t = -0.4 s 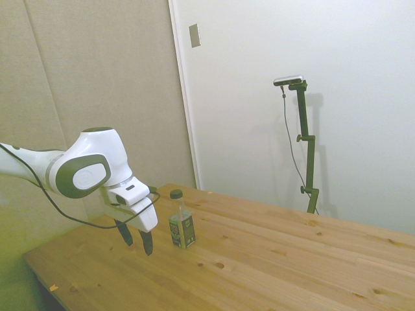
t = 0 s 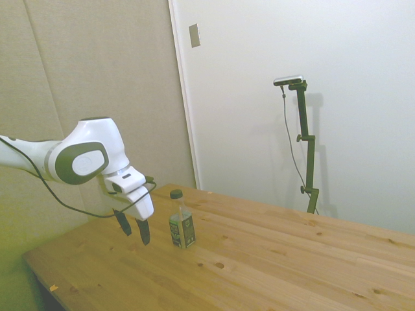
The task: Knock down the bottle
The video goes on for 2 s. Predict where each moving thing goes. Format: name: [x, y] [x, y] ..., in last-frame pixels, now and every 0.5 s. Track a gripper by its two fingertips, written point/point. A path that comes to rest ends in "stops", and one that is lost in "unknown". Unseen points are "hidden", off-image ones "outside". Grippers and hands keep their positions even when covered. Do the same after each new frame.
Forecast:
clear bottle with green label: [182, 224] [182, 224] [182, 223] [185, 221] [193, 217]
gripper: [147, 242]/[131, 233] [154, 218]/[142, 212] [169, 210]/[163, 207] [178, 197]/[177, 197] [194, 189]/[194, 189]

